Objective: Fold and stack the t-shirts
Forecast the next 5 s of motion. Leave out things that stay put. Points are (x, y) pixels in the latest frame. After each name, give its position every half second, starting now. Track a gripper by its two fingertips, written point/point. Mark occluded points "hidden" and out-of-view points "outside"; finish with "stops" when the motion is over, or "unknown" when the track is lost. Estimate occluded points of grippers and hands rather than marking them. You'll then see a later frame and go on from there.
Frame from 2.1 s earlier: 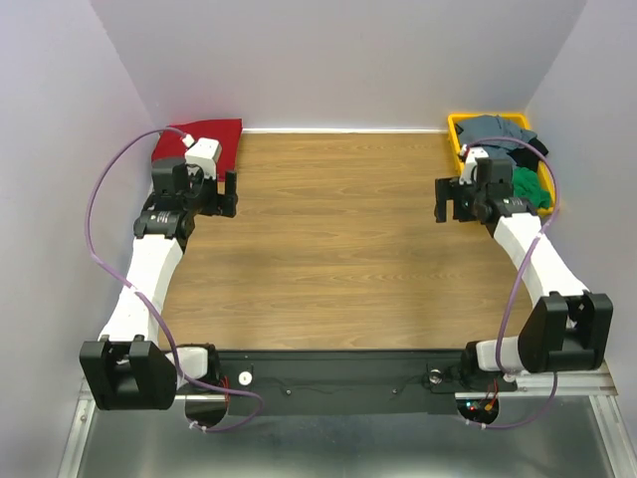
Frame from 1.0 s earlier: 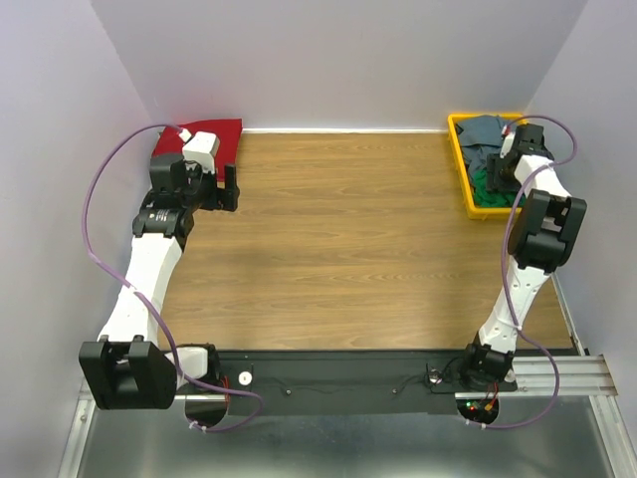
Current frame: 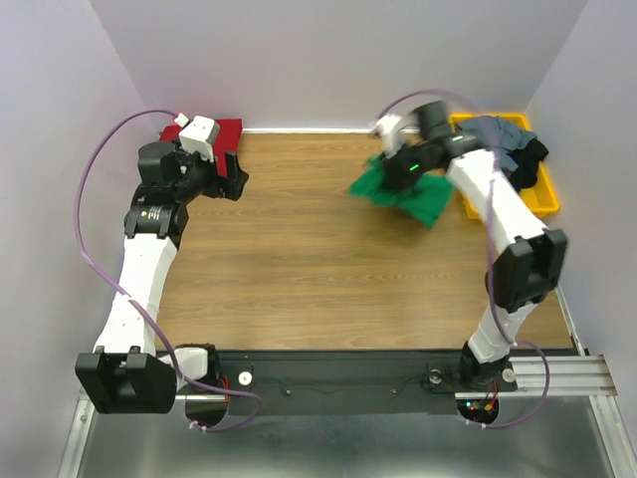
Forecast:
green t-shirt: (403, 191) (343, 221) (315, 234) (313, 235) (318, 236) (331, 247) (330, 250) (330, 249) (325, 249) (320, 248) (317, 247)
robot's left gripper: (215, 164)/(247, 174) (254, 193)/(275, 210) (303, 236)/(316, 258) (302, 245)/(302, 245) (251, 225)/(251, 225) (240, 246)/(248, 251) (279, 196)/(295, 216) (314, 219)/(320, 227) (255, 209)/(255, 209) (225, 225)/(239, 235) (261, 165)/(276, 178)
robot's right gripper: (385, 192)/(394, 179) (377, 235)/(395, 219) (363, 227)/(379, 222) (359, 226)/(359, 226) (386, 244)/(386, 244) (407, 271)/(415, 268) (399, 223)/(416, 217) (398, 219)/(404, 217) (407, 230)/(407, 230) (414, 238)/(414, 238) (418, 232)/(418, 232)

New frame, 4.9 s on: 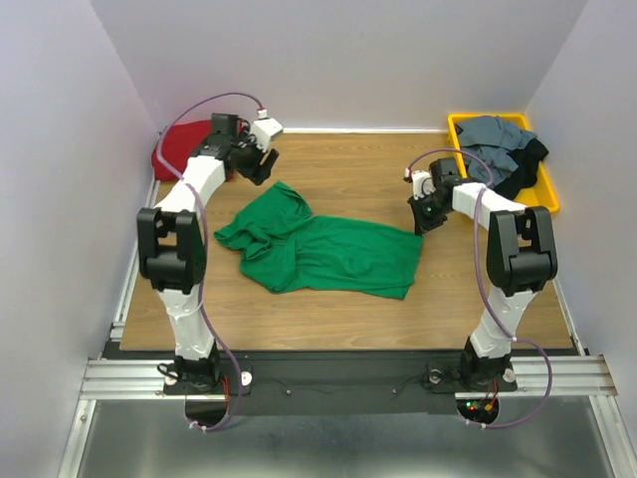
green t-shirt: (317, 247) (317, 247) (317, 247) (320, 245) (320, 240) (327, 216) (336, 171) (348, 145) (332, 155) (343, 165) (338, 67)
robot's left gripper: (255, 161)/(270, 176) (271, 179)/(285, 188) (276, 182)/(285, 187) (280, 178)/(280, 178) (273, 159)/(273, 159) (263, 138)/(263, 138) (253, 99)/(253, 99) (236, 69)/(236, 69) (197, 55)/(197, 55) (236, 48)/(236, 48) outside
robot's right gripper: (417, 233)/(417, 233) (418, 229)/(418, 229) (418, 229)/(418, 229) (421, 227)/(421, 227) (425, 220)/(425, 220) (434, 181)/(434, 181) (452, 133)/(452, 133) (475, 98)/(475, 98) (514, 63)/(514, 63) (470, 69)/(470, 69) (497, 4)/(497, 4)

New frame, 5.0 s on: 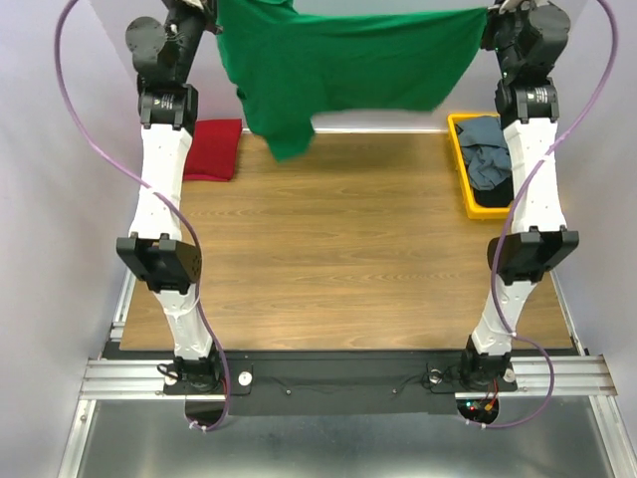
green t-shirt: (338, 63) (326, 124) (328, 180) (330, 204) (330, 214) (330, 214) (335, 238) stops
robot's left gripper: outside (240, 129)/(240, 129) (242, 172)/(242, 172) (237, 269)/(239, 296) (245, 234)/(249, 245) (249, 232)/(252, 238) (240, 276)/(242, 284) (249, 212)/(254, 222) (260, 158)/(270, 164) (266, 150)/(281, 156) (269, 162)/(271, 163)
robot's right gripper: (496, 5)/(496, 5) (440, 130)/(440, 130) (442, 167)/(442, 167) (441, 276)/(454, 253) (430, 240)/(440, 231) (425, 240)/(435, 234) (434, 263)/(444, 253) (424, 217)/(434, 210) (418, 190)/(428, 187) (420, 180)/(435, 178) (419, 182)/(435, 179)

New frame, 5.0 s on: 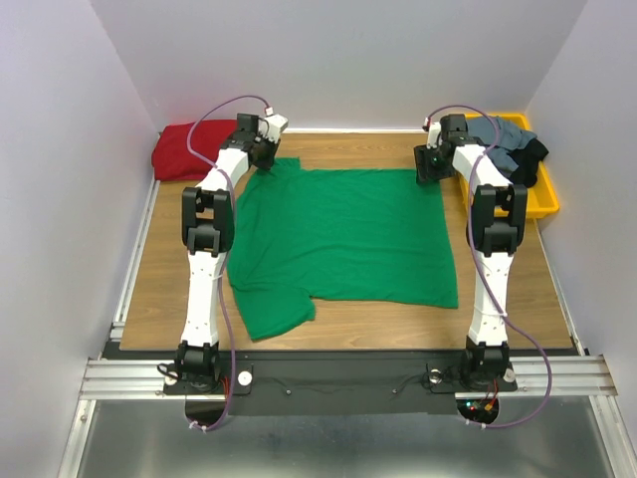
green t-shirt: (335, 240) (332, 237) (332, 237) (332, 237) (332, 237) (332, 237) (328, 233) (327, 237) (327, 249) stops
robot's left gripper: (269, 162)/(272, 164) (252, 161)/(260, 164) (258, 136)/(272, 142) (257, 139)/(271, 145) (254, 151)/(268, 157) (264, 160)/(264, 160) (257, 147)/(257, 147) (249, 158)/(249, 158) (246, 205)/(246, 205) (235, 180)/(244, 186) (243, 178)/(254, 183)
robot's right gripper: (419, 182)/(435, 179) (420, 183)/(434, 179) (419, 182)/(434, 178) (424, 165)/(441, 163) (424, 168)/(434, 167) (427, 167)/(427, 167) (427, 168)/(427, 168) (431, 174)/(431, 174) (429, 209)/(429, 209) (423, 207)/(438, 202) (422, 194)/(435, 190)

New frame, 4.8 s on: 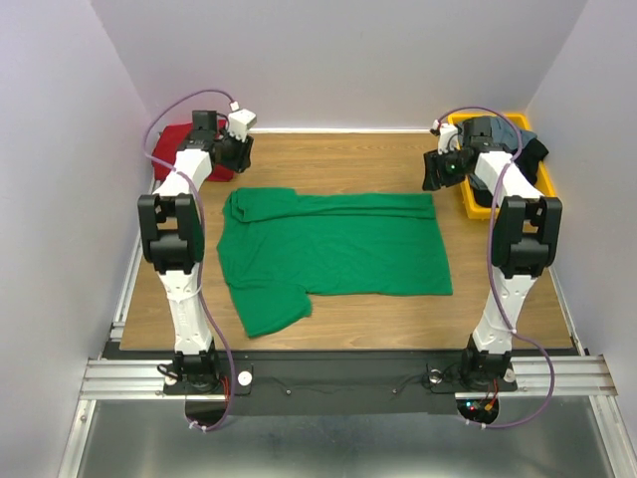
robot's left gripper: (240, 159)/(250, 165) (246, 184)/(255, 188) (254, 191)/(254, 191) (253, 205)/(253, 205) (250, 252)/(252, 263) (262, 212)/(269, 225) (285, 226)/(289, 232) (289, 237)/(291, 249) (284, 231)/(288, 243) (277, 228)/(281, 238) (270, 220)/(277, 230)
robot's right gripper: (424, 188)/(437, 184) (422, 196)/(435, 192) (422, 196)/(435, 193) (423, 198)/(435, 194) (428, 208)/(435, 205) (425, 203)/(433, 200) (424, 204)/(433, 202) (426, 202)/(433, 200) (422, 207)/(431, 204) (429, 214)/(429, 214) (436, 220)/(444, 214)

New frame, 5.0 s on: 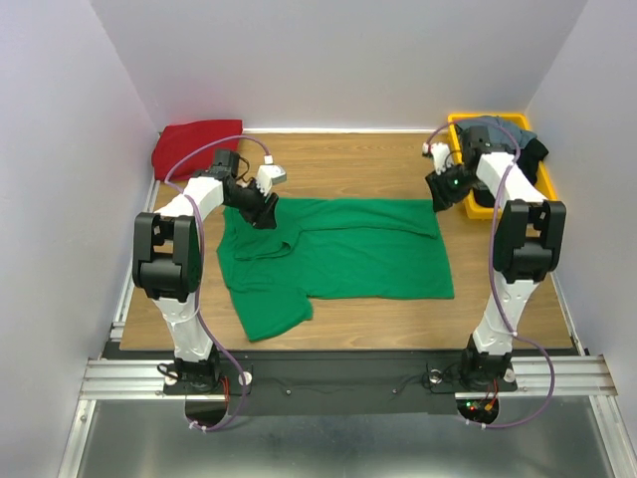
green t-shirt: (328, 256) (328, 256) (328, 256) (328, 256) (328, 255) (326, 248) (328, 240) (330, 236) stops
robot's left gripper: (269, 217)/(276, 226) (254, 197)/(263, 202) (253, 207)/(262, 212) (253, 209)/(263, 213) (252, 212)/(262, 216) (247, 205)/(256, 208) (245, 193)/(255, 196) (244, 181)/(257, 188) (239, 258)/(245, 269) (233, 263)/(240, 278) (235, 261)/(241, 278)
robot's right gripper: (435, 211)/(443, 205) (419, 219)/(425, 217) (430, 213)/(440, 211) (427, 210)/(435, 210) (431, 209)/(431, 209) (433, 196)/(433, 196) (437, 186)/(437, 186) (425, 187)/(449, 183) (437, 251)/(445, 245) (442, 278)/(449, 269) (446, 269)/(446, 269)

